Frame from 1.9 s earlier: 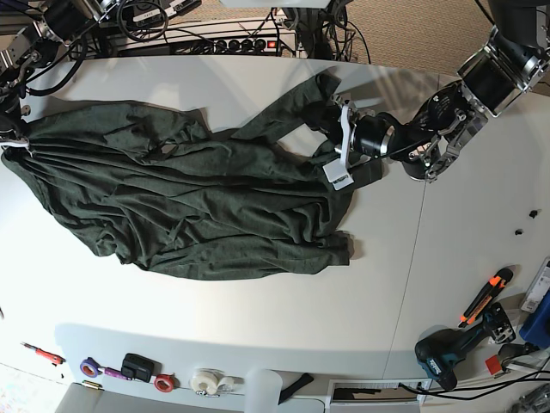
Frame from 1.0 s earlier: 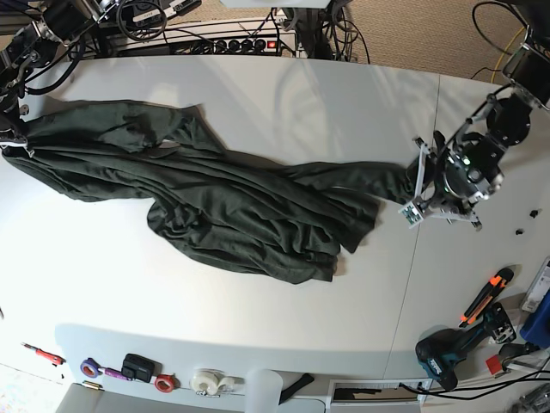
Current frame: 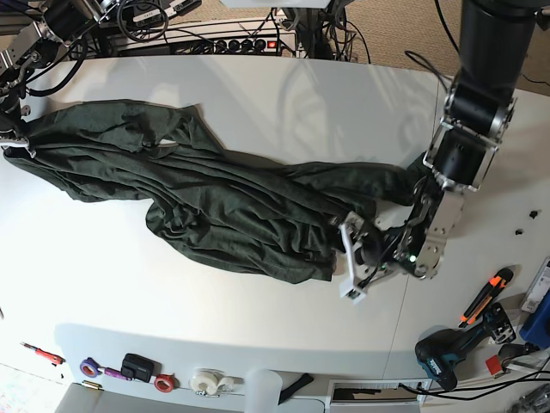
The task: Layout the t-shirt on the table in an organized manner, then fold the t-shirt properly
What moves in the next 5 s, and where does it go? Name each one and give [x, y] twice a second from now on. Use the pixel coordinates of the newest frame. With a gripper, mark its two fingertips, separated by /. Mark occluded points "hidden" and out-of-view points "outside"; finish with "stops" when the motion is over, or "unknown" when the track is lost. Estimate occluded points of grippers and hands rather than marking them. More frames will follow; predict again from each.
dark green long-sleeved shirt: [210, 191] [205, 189] [205, 188] [205, 186] [208, 156] [210, 154] [210, 160] [210, 163] [213, 158] [218, 153] [219, 151]
robot's left gripper: [357, 258]/[333, 243] [312, 256]/[290, 240] [265, 260]/[264, 259] [286, 272]/[285, 270] [292, 129]/[292, 126] [392, 172]/[390, 169] [412, 157]/[410, 154] [417, 192]/[416, 189] [406, 149]/[405, 146] [427, 150]/[425, 149] [459, 176]/[442, 160]

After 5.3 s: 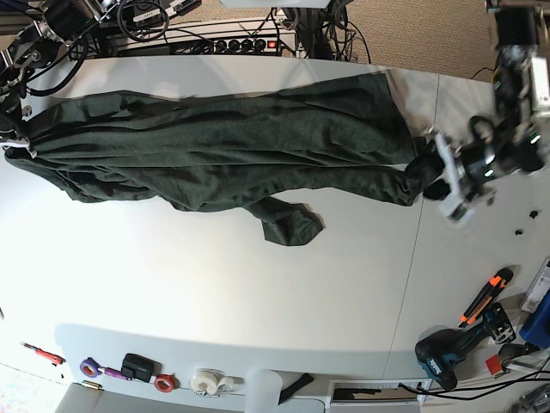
dark green long-sleeved shirt: [220, 150] [217, 151] [218, 156] [217, 158] [218, 160] [219, 163] [220, 166] stops
robot's left gripper: [427, 198]/[409, 182] [394, 205]/[392, 204] [397, 325]/[395, 323] [326, 388]/[323, 386] [255, 404]/[252, 402] outside outside [366, 402]/[340, 386] [335, 280]/[326, 269] [304, 152]/[302, 132] [367, 146]/[362, 123]
robot's right gripper: [23, 151]/[21, 150] [23, 151]/[21, 150] [23, 151]/[21, 150] [23, 151]/[21, 150] [38, 147]/[37, 146] [42, 146]/[41, 144] stops

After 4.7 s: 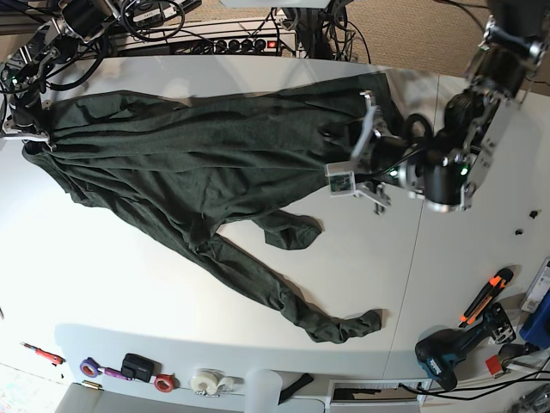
dark green long-sleeved shirt: [222, 169] [222, 169] [222, 169] [219, 170] [225, 184] [235, 203] [235, 212] [235, 222] [218, 250] [210, 229] [213, 215]
robot's left gripper: [327, 158]/[323, 135] [369, 144]/[365, 122] [383, 154]/[378, 133] [366, 163]/[366, 162] [345, 218]/[345, 217] [379, 312]/[378, 311] [355, 366]/[355, 365] [310, 372]/[310, 372] outside outside [405, 270]/[404, 269]

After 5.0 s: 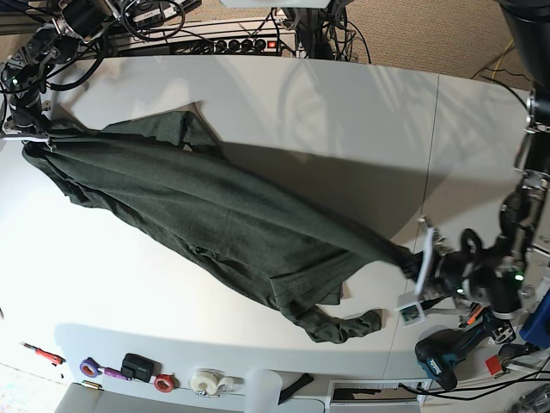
robot's left gripper: [405, 270]/[404, 269] [362, 357]/[361, 356] [362, 317]/[361, 316] [328, 266]/[317, 247] [268, 183]/[261, 164] [230, 167]/[231, 148] [221, 170]/[221, 151] [219, 184]/[220, 167] [220, 173]/[220, 171] [184, 119]/[185, 117] [183, 107]/[189, 80]

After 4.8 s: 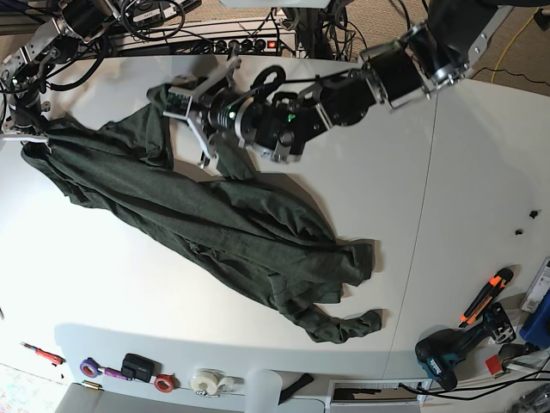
robot's left gripper: [176, 97]/[176, 95] [200, 155]/[204, 129] [232, 180]/[236, 156] [245, 184]/[249, 161] [248, 171]/[249, 169] [248, 165]/[248, 164] [240, 169]/[245, 147] [222, 163]/[226, 145] [234, 142]/[235, 141] [274, 122]/[274, 121] [322, 113]/[322, 112]

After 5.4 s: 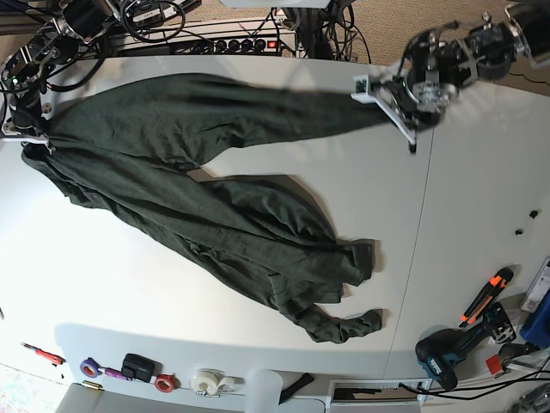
robot's left gripper: [397, 108]/[397, 107] [397, 95]/[397, 94] [383, 125]/[381, 106] [334, 197]/[331, 177] [357, 271]/[352, 253] [358, 267]/[353, 250] [361, 262]/[356, 245] [360, 258]/[354, 241] [355, 256]/[348, 240] [354, 253]/[347, 237] [356, 258]/[350, 242]

